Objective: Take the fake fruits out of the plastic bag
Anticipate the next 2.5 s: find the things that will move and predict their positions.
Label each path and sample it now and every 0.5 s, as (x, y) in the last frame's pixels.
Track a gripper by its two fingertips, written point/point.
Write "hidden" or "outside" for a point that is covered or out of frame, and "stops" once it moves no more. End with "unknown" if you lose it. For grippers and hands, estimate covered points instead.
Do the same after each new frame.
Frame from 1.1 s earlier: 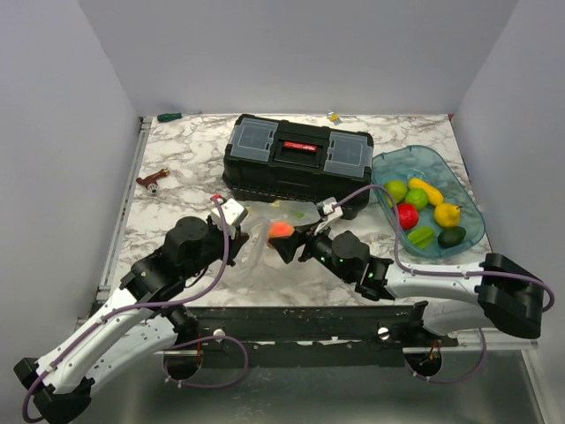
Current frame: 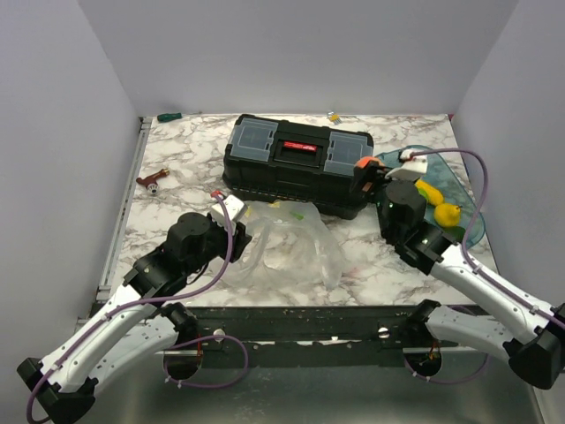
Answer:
orange-pink fake peach: (368, 169) hidden hidden hidden (426, 218) (426, 218)
robot's left gripper: (242, 230)/(251, 236) (235, 226)/(258, 241) (231, 223)/(257, 240) (213, 211)/(242, 231) (201, 209)/(230, 230) (155, 212)/(186, 235)
robot's right gripper: (360, 166)/(386, 173) (422, 179)/(442, 195) (423, 203)/(442, 218) (421, 193)/(445, 212) (407, 173)/(432, 189) (445, 157)/(471, 170)

